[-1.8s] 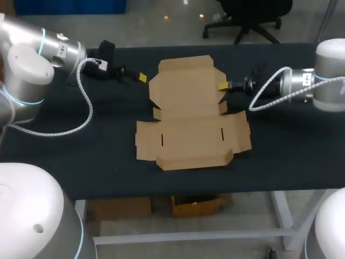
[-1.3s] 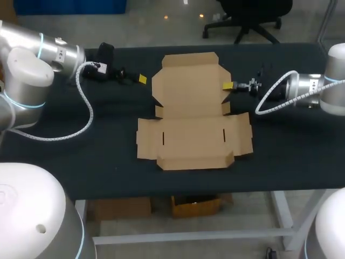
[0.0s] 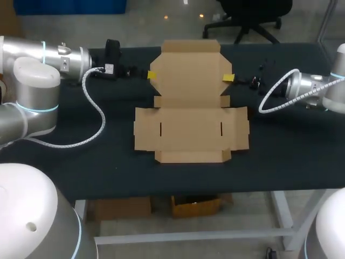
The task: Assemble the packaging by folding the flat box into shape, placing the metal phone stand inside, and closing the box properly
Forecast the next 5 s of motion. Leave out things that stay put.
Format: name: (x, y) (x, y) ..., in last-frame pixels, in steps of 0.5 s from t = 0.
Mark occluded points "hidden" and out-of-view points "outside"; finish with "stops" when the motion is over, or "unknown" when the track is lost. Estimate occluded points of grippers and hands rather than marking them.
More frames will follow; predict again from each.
brown cardboard box: (191, 105) (190, 103) (189, 101) (187, 99) (187, 97) (187, 96) (187, 95) (186, 92) (185, 88) (185, 83) (185, 80)
robot's left gripper: (147, 72) (154, 70) (160, 70) (165, 70) (168, 69) (170, 69) (170, 69) (169, 68) (167, 63) (167, 58) (167, 54)
robot's right gripper: (227, 79) (226, 76) (225, 75) (224, 73) (223, 71) (223, 71) (223, 71) (225, 69) (233, 66) (240, 67) (244, 73)

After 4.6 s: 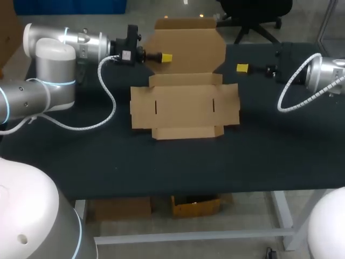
brown cardboard box: (185, 82) (185, 79) (186, 79) (186, 79) (187, 79) (189, 80) (190, 81) (191, 83) stops
robot's left gripper: (168, 56) (167, 54) (167, 55) (167, 55) (167, 55) (171, 54) (174, 55) (174, 58) (174, 60) (173, 62) (173, 62)
robot's right gripper: (241, 68) (246, 75) (254, 85) (253, 85) (254, 86) (260, 102) (264, 115) (258, 124) (250, 125) (244, 128) (241, 127)

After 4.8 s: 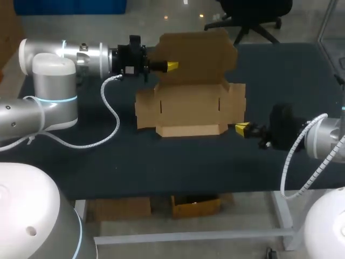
robot's right gripper: (241, 128) (236, 127) (222, 132) (210, 131) (198, 131) (192, 132) stops

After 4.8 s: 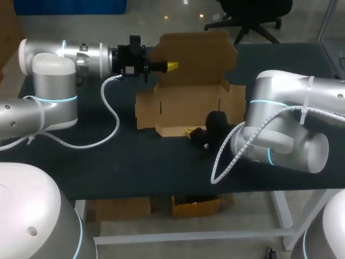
brown cardboard box: (191, 86) (192, 89) (192, 91) (193, 95) (193, 96) stops
robot's left gripper: (173, 63) (174, 65) (174, 70) (174, 79) (173, 84) (174, 87) (173, 86) (173, 87) stops

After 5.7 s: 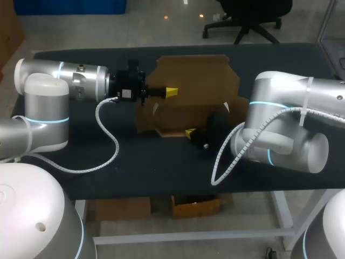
robot's right gripper: (191, 133) (194, 135) (203, 145) (219, 151) (244, 147) (261, 141) (264, 132) (257, 124) (250, 116) (244, 112) (242, 112)

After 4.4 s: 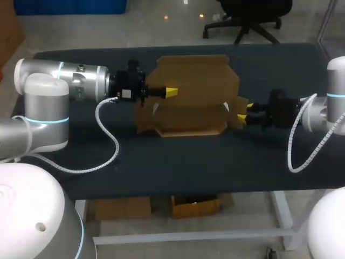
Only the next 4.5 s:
robot's right gripper: (245, 112) (242, 112) (241, 113) (240, 115) (240, 118) (240, 120) (240, 120) (238, 119) (237, 120) (235, 121)

